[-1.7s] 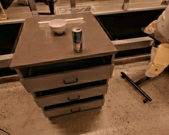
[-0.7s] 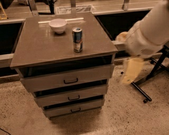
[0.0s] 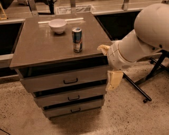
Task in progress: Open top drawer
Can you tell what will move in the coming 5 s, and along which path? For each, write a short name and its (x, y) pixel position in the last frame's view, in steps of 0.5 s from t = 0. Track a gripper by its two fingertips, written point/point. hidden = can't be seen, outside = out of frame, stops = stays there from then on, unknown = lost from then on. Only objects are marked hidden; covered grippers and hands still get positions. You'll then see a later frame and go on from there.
robot gripper: (98, 49)/(108, 89) (99, 54)/(108, 90) (100, 59)/(107, 91) (100, 63)/(107, 90) (99, 64)/(105, 88) (98, 65)/(103, 85) (98, 68)/(104, 86) (98, 72)/(106, 89) (98, 73)/(107, 91) (96, 67)/(108, 90) (95, 65)/(103, 86)

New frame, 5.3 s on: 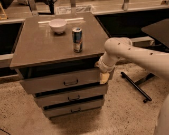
gray top drawer: (68, 76) (68, 77) (68, 79) (68, 80) (68, 81) (68, 81) (68, 81) (69, 82) stops
robot gripper: (95, 66)/(101, 84) (96, 68)/(99, 80) (96, 72)/(99, 79) (98, 75)/(102, 84) (97, 71)/(104, 88) (96, 68)/(106, 91) (96, 76)/(107, 93) (97, 79)/(106, 94) (96, 79)/(107, 93) (95, 80)/(108, 93) (97, 80)/(107, 91)

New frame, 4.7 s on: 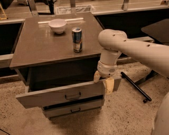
gray top drawer: (69, 83) (69, 83) (69, 83) (69, 83) (69, 83) (69, 84) (69, 85) (69, 86) (70, 89) (70, 91) (70, 91)
robot gripper: (95, 82)/(108, 94) (98, 79)/(107, 90) (97, 70)/(106, 81) (99, 75)/(103, 80) (99, 77)/(101, 80) (98, 79)/(100, 81) (98, 81)/(99, 82) (98, 83)/(100, 84) (98, 88)/(100, 89) (99, 91)/(101, 92) (99, 88)/(101, 90)

